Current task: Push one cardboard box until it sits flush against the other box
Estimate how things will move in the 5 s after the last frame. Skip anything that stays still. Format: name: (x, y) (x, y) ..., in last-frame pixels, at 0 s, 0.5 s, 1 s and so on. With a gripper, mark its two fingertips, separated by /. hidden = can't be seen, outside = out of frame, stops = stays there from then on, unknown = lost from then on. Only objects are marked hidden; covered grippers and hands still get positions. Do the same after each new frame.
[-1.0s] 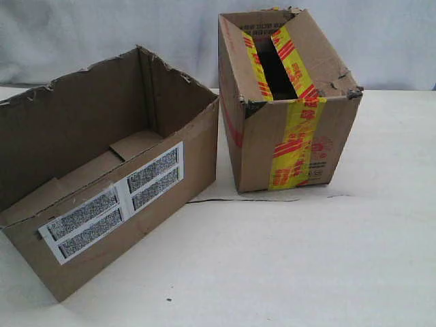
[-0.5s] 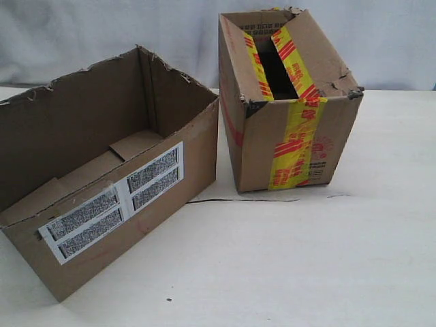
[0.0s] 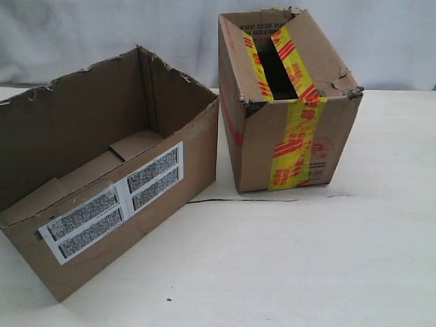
open cardboard box with barcode labels: (107, 168) (107, 168) (110, 167) (123, 157) (138, 143) (155, 121) (169, 106) stops
robot's left gripper: outside outside (5, 227)/(5, 227) (54, 225)/(54, 225) (114, 205)/(114, 205) (167, 169)/(167, 169) (196, 154)/(196, 154) (181, 128)/(181, 128) (16, 129)/(16, 129) outside outside

